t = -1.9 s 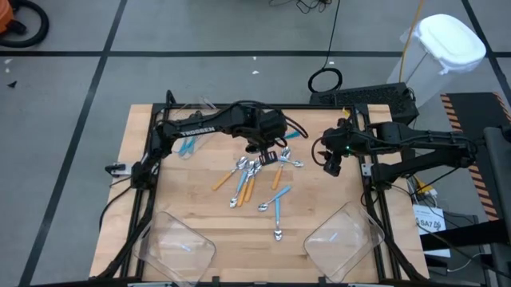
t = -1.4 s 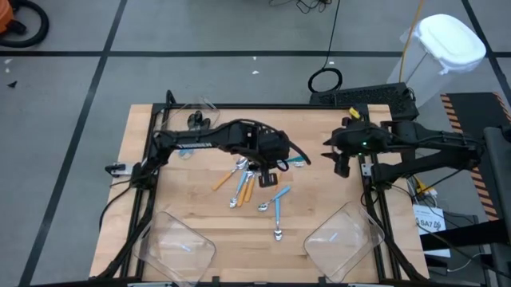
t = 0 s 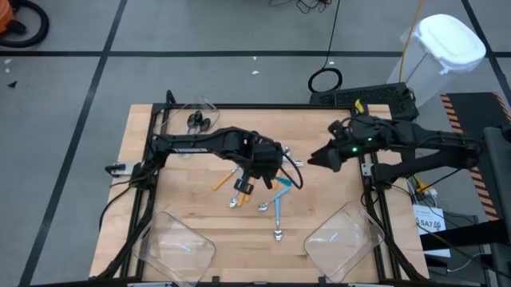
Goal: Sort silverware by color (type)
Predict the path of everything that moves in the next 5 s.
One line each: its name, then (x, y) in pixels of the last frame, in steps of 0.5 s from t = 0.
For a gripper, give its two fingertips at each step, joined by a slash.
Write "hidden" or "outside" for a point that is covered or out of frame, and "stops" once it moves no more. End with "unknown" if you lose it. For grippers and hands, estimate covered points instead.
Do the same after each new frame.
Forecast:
teal-handled spoon with dark bowl: (268, 173) (269, 178) (269, 180) (270, 177) (271, 175) (271, 171) (273, 153) (275, 135) (278, 111) (284, 91) (280, 95)
robot's left gripper: (262, 171)/(262, 171) (256, 168)/(256, 168) (260, 177)/(260, 177) (263, 174)/(262, 174) (264, 168)/(264, 168) (265, 169)/(264, 170) (267, 158)/(269, 170) (269, 144)/(276, 154) (271, 118)/(277, 128) (270, 89)/(279, 97) (281, 92)/(290, 99)
robot's right gripper: (307, 162)/(311, 157) (295, 187)/(301, 182) (282, 202)/(288, 195) (280, 202)/(285, 195) (281, 189)/(282, 187) (284, 189)/(284, 189) (286, 187)/(286, 187) (287, 170)/(287, 170) (291, 138)/(291, 137) (295, 119)/(295, 119) (292, 121)/(292, 121)

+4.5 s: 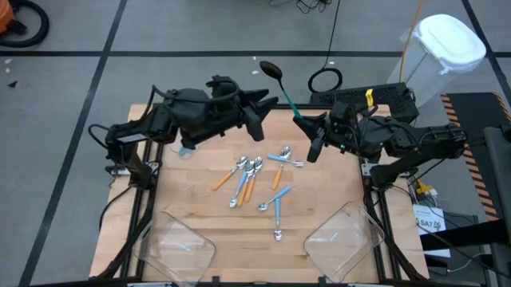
teal-handled spoon with dark bowl: (284, 91) (280, 95) (283, 89) (284, 87) (283, 90) (260, 88) (237, 87) (218, 88) (213, 89) (212, 85) (209, 81)
robot's left gripper: (270, 89)/(279, 97) (281, 92)/(290, 99) (290, 88)/(296, 92) (288, 82)/(294, 85) (293, 88)/(293, 88) (289, 84)/(290, 85) (267, 81)/(267, 82) (234, 90)/(235, 90) (218, 90)/(218, 90) (218, 88)/(219, 88) (215, 86)/(216, 87)
robot's right gripper: (295, 119)/(295, 119) (292, 121)/(292, 121) (293, 116)/(293, 116) (297, 108)/(297, 108) (295, 108)/(296, 108) (297, 112)/(300, 108) (304, 124)/(307, 119) (317, 134)/(319, 129) (328, 163)/(327, 157) (332, 164)/(332, 163) (337, 167)/(337, 167)

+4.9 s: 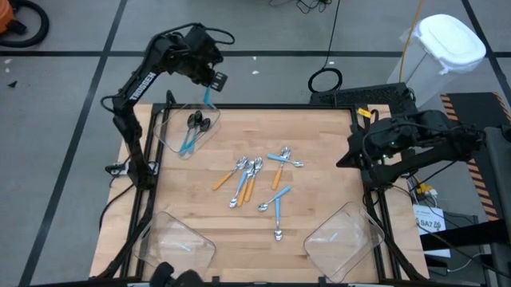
teal-handled spoon with dark bowl: (210, 81) (206, 80) (203, 79) (201, 79) (203, 96) (200, 109) (195, 115) (193, 118) (192, 118) (190, 119) (191, 125)
robot's left gripper: (213, 84)/(214, 84) (215, 89)/(215, 89) (206, 82)/(206, 82) (205, 82)/(205, 82) (215, 89)/(216, 90) (203, 106)/(204, 107) (193, 120)/(193, 121) (194, 116)/(195, 117) (193, 112)/(194, 113) (190, 119)/(191, 120) (188, 130)/(188, 130)
robot's right gripper: (336, 167)/(336, 167) (333, 167)/(333, 167) (321, 171)/(321, 171) (310, 172)/(310, 172) (307, 171)/(307, 171) (307, 168)/(307, 168) (305, 162)/(305, 162) (304, 157)/(304, 157) (303, 154)/(303, 154) stops

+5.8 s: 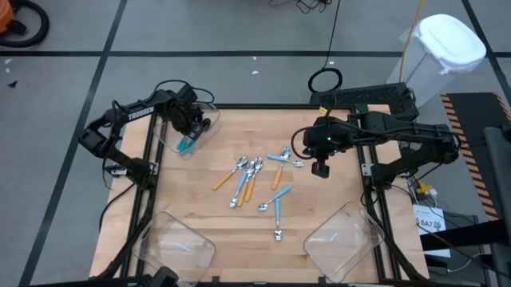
robot's left gripper: (188, 134)/(189, 134) (190, 130)/(191, 131) (189, 133)/(191, 134) (190, 132)/(192, 133) (204, 116)/(206, 118) (220, 129)/(221, 132) (230, 150)/(232, 153) (228, 170)/(229, 173) (219, 173)/(222, 175) (222, 177)/(224, 179) (224, 169)/(230, 176)
robot's right gripper: (303, 153)/(303, 153) (301, 152)/(301, 152) (301, 152)/(301, 152) (301, 152)/(301, 152) (301, 152)/(301, 152) (309, 154)/(309, 154) (313, 157)/(313, 157) (309, 155)/(309, 155) (308, 158)/(308, 158) (309, 160)/(309, 160) (309, 164)/(309, 164)

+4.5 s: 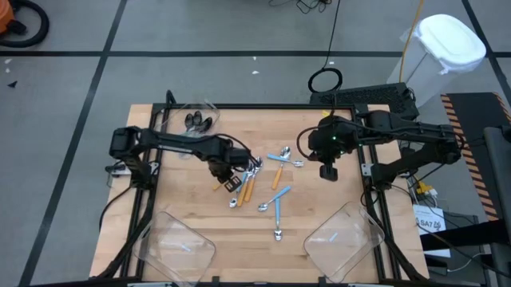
orange-handled spoon: (230, 173) (230, 173) (230, 173) (230, 173) (230, 173) (230, 173) (230, 173) (237, 169) (245, 164) (254, 157) (265, 149)
robot's left gripper: (221, 176)/(223, 178) (224, 171)/(230, 177) (225, 165)/(231, 173) (224, 168)/(230, 176) (224, 172)/(228, 178) (227, 177)/(228, 178) (228, 174)/(229, 176) (230, 176)/(232, 177) (243, 172)/(244, 173) (258, 165)/(259, 165) (269, 150)/(271, 151)
robot's right gripper: (308, 160)/(308, 160) (309, 163)/(309, 163) (303, 174)/(303, 174) (302, 180)/(302, 180) (302, 179)/(302, 179) (301, 177)/(301, 177) (300, 177)/(300, 177) (302, 177)/(302, 177) (321, 171)/(321, 171) (328, 163)/(328, 163) (321, 154)/(321, 154)

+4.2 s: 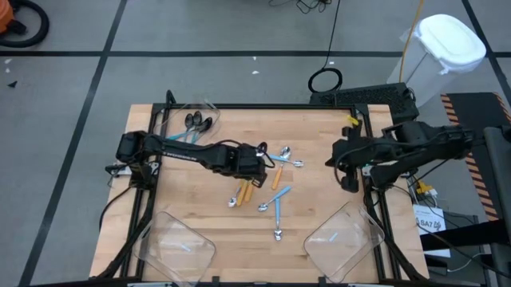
orange-handled spoon: (248, 162) (259, 154) (270, 145) (279, 140) (277, 176) (272, 197) stops
blue-handled spoon: (278, 219) (278, 219) (278, 219) (278, 219) (278, 219) (276, 238) (275, 243) stops
robot's left gripper: (249, 169)/(251, 170) (262, 160)/(264, 161) (271, 145)/(273, 145) (280, 146)/(282, 146) (277, 167)/(279, 168) (272, 184)/(272, 184) (268, 192)/(268, 192) (265, 196)/(268, 203) (264, 205)/(264, 214) (266, 199)/(266, 210) (271, 193)/(268, 208)
robot's right gripper: (326, 164)/(326, 164) (325, 160)/(325, 160) (317, 156)/(317, 156) (316, 159)/(316, 159) (311, 159)/(311, 159) (318, 167)/(318, 167) (323, 174)/(323, 174) (327, 182)/(327, 182) (328, 183)/(328, 183) (328, 182)/(328, 182) (338, 180)/(338, 180)

